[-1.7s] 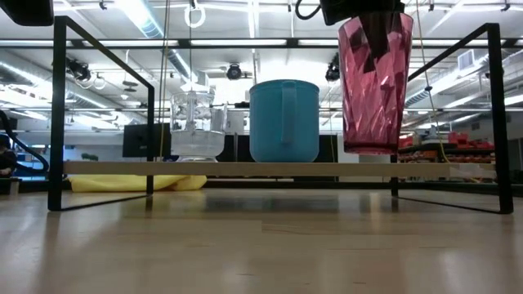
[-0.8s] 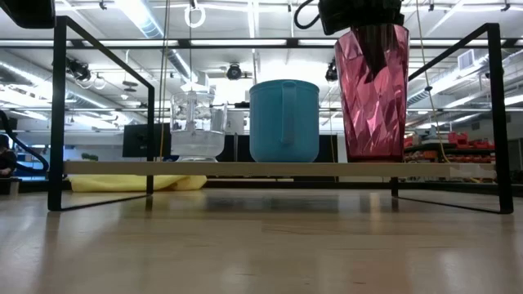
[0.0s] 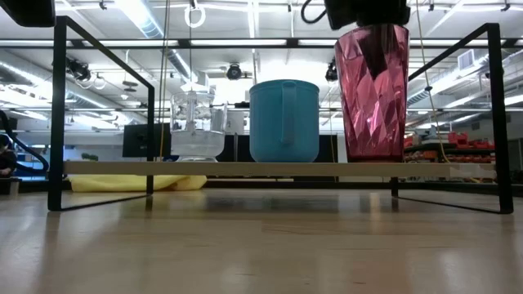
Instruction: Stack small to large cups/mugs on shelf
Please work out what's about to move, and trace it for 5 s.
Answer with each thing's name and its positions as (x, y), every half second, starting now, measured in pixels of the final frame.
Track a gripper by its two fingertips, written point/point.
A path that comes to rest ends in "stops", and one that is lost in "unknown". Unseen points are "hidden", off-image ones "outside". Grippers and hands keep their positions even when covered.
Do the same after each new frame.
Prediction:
robot's left gripper: (87, 25)/(87, 21) (97, 30)/(98, 24) outside outside outside outside outside outside outside outside outside
robot's right gripper: (375, 75)/(375, 81) (392, 15)/(393, 26) outside outside outside outside outside outside outside outside outside

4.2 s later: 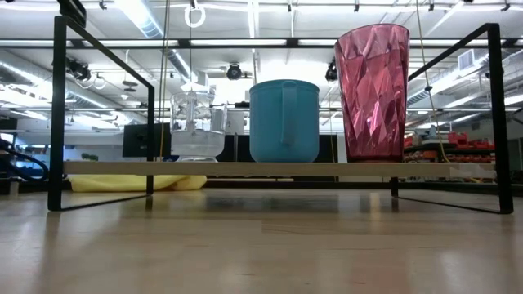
robot's left gripper: outside outside outside outside (112, 3)/(110, 0) (114, 23)/(112, 20) (113, 54)/(111, 51) stops
robot's right gripper: outside outside outside outside outside outside outside/(472, 4) stops

